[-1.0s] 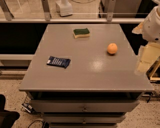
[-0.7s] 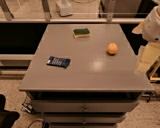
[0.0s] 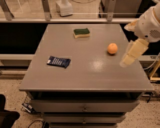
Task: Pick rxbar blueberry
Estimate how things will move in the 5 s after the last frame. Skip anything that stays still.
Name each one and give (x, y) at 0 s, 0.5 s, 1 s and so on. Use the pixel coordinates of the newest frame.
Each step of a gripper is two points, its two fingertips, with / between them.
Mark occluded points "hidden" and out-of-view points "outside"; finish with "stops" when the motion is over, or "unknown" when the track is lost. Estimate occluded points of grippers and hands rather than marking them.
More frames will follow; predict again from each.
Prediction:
robot gripper: (122, 65)/(124, 27) (97, 56)/(106, 22) (75, 50)/(86, 18) (72, 52)/(84, 21) (66, 60)/(80, 31) (64, 65)/(77, 37) (61, 70)/(74, 44) (59, 74)/(71, 48) (56, 75)/(68, 48) (53, 71)/(61, 52) (52, 66)/(56, 58)

